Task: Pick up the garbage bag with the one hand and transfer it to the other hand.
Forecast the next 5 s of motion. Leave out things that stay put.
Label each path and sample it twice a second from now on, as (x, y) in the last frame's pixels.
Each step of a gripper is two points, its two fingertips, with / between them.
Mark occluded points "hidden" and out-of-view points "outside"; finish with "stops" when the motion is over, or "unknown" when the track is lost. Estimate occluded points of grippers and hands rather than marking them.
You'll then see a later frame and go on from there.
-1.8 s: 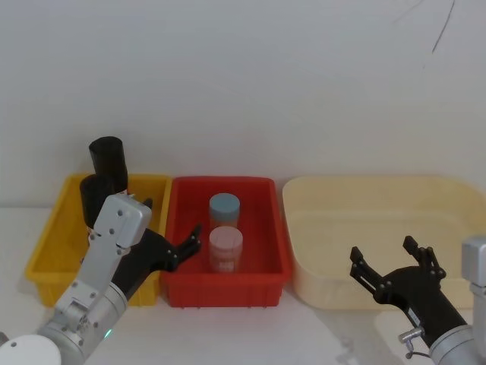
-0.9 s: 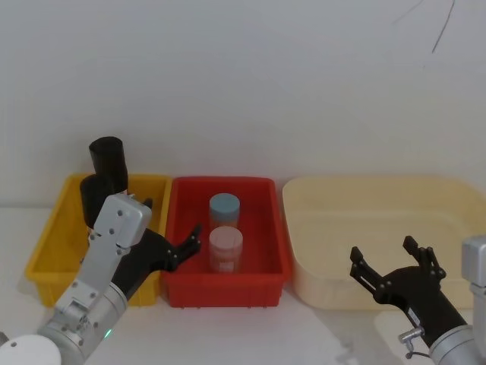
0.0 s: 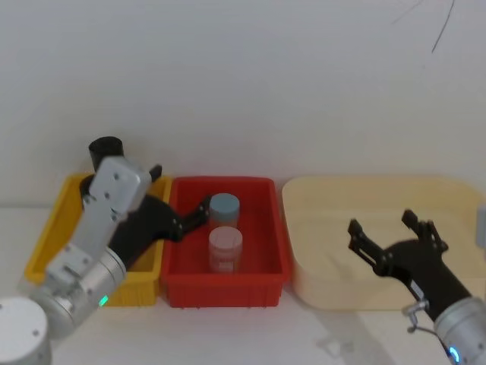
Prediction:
robot's left gripper: (163, 167)/(210, 197) (103, 115)/(154, 148) (47, 129)/(99, 155) (49, 158)/(96, 175) (67, 174)/(110, 191) (84, 177)/(123, 196) (92, 177)/(129, 198) stops
robot's right gripper: (353, 224)/(404, 213) (312, 174)/(364, 164) (261, 173)/(312, 160) (243, 187)/(292, 172) (233, 197)/(282, 181) (227, 200)/(274, 185) (219, 203)/(265, 187) (206, 222)/(249, 203) (204, 230)/(246, 211) (209, 239)/(249, 220) (206, 244)/(246, 225)

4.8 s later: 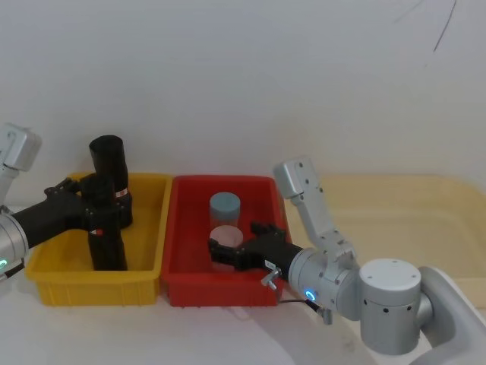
black garbage bag roll: (103, 224) (103, 224) (103, 224) (103, 224) (103, 224) (105, 213) (117, 156) (144, 103) (204, 73) (264, 75) (290, 80)
toothpick jar with pink lid: (226, 249) (226, 249) (226, 249) (225, 249) (224, 249) (226, 239) (237, 193) (269, 153) (334, 144) (389, 185) (420, 234)
robot's left gripper: (95, 177)/(131, 199) (95, 177)/(131, 199) (97, 178)/(130, 198) (104, 182)/(122, 193) (106, 184)/(120, 192) (105, 181)/(119, 189) (108, 123)/(122, 132) (140, 48)/(154, 57) (203, 21)/(214, 30) (273, 27)/(283, 36) (295, 31)/(305, 40)
robot's right gripper: (210, 242)/(250, 223) (202, 247)/(242, 228) (201, 246)/(237, 228) (206, 242)/(232, 229) (206, 242)/(232, 229) (205, 239)/(231, 226) (207, 191)/(234, 178) (248, 131)/(278, 118) (316, 124)/(348, 113) (381, 163)/(414, 155) (399, 189)/(446, 180)

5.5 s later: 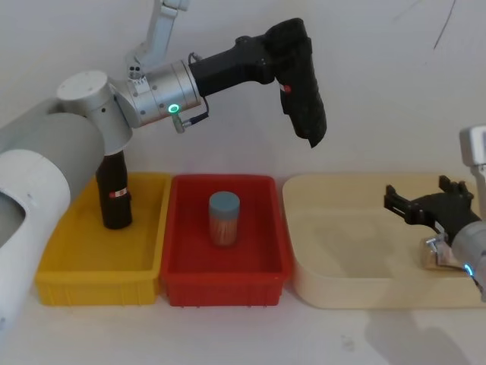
black garbage bag roll: (298, 81) (301, 82) (301, 82) (301, 82) (301, 82) (301, 82) (301, 82) (305, 82) (324, 83) (347, 97) (386, 166)
robot's left gripper: (302, 33)/(311, 42) (304, 33)/(313, 42) (304, 34)/(314, 43) (305, 34)/(314, 43) (305, 34)/(314, 43) (304, 34)/(314, 43) (304, 34)/(314, 43) (304, 34)/(314, 43) (302, 30)/(319, 46) (297, 27)/(322, 51) (297, 27)/(322, 51)
robot's right gripper: (388, 188)/(438, 177) (348, 161)/(396, 146) (293, 110)/(342, 91) (267, 94)/(316, 71) (262, 91)/(310, 67) (269, 84)/(314, 64) (278, 79)/(306, 66) (280, 78)/(306, 66) (284, 78)/(311, 66) (324, 85)/(351, 75) (380, 100)/(423, 91)

